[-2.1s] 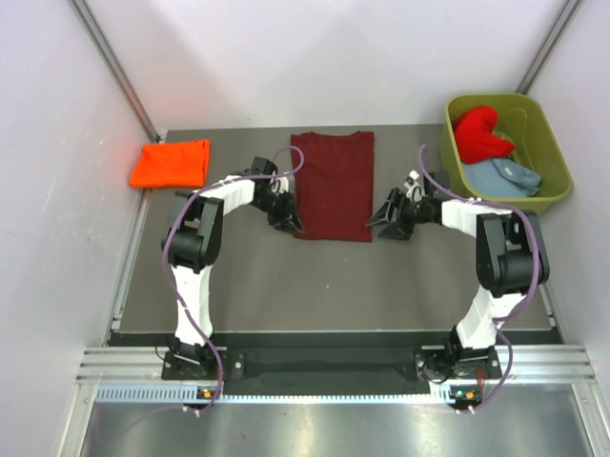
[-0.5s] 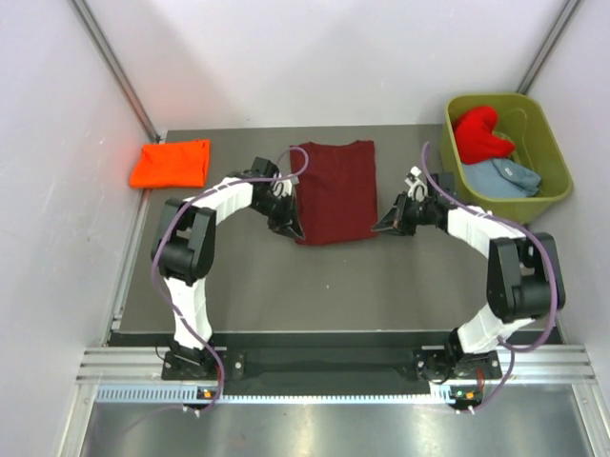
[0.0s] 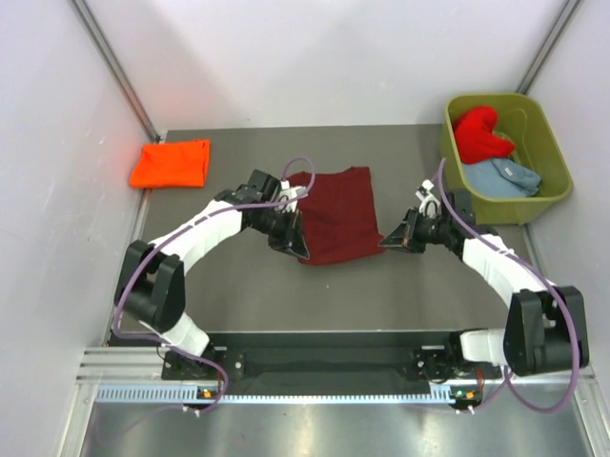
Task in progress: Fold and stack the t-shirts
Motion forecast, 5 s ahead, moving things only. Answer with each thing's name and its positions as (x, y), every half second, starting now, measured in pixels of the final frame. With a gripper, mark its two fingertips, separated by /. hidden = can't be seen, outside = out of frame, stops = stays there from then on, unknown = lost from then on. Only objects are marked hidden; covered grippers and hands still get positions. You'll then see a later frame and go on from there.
dark red t-shirt: (336, 216) (335, 205) (333, 202) (331, 200) (330, 197) (330, 197) (331, 196) (332, 196) (317, 194) (271, 187) (230, 177)
robot's left gripper: (308, 257)/(308, 257) (305, 218)/(305, 218) (303, 186)/(304, 186) (305, 190)/(306, 189) (281, 174)/(299, 170) (283, 200)/(299, 194) (290, 191)/(301, 185) (299, 190)/(301, 189) (294, 190)/(296, 189) (229, 168)/(232, 168) (203, 165)/(205, 165)
robot's right gripper: (381, 244)/(381, 244) (378, 204)/(378, 204) (371, 175)/(371, 175) (359, 171)/(359, 171) (353, 153)/(363, 160) (345, 164)/(356, 171) (339, 179)/(350, 185) (334, 177)/(346, 183) (333, 179)/(345, 184) (352, 166)/(367, 171) (354, 178)/(369, 183)

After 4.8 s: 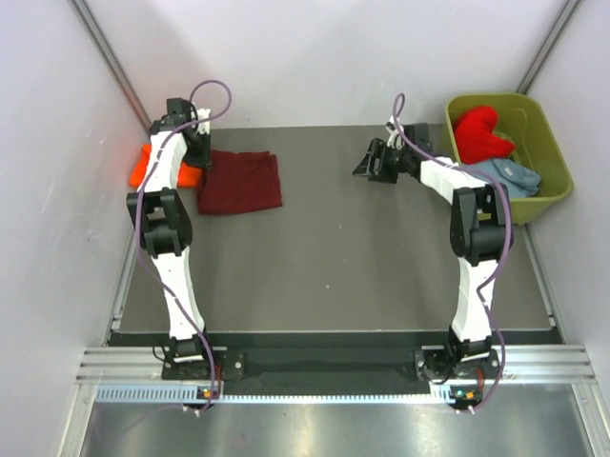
dark red t-shirt: (239, 182) (219, 172) (203, 163) (196, 159) (193, 157) (187, 154) (185, 155) (183, 157) (178, 158) stops
robot's left gripper: (207, 169)/(210, 169) (191, 155)/(194, 155) (180, 141)/(182, 141) (173, 137)/(176, 137) (169, 134)/(172, 134) (163, 127)/(166, 128) (159, 130)/(162, 131) (156, 139)/(159, 139) (138, 135)/(153, 138) (196, 119)/(221, 124) (248, 147)/(277, 149)
robot's right gripper: (354, 174)/(368, 178) (355, 177)/(370, 181) (354, 177)/(369, 181) (352, 177)/(367, 182) (351, 177)/(365, 181) (349, 177)/(363, 182) (349, 182)/(364, 186) (350, 185)/(365, 188) (349, 185)/(365, 188) (349, 181)/(367, 183) (374, 156)/(404, 150)

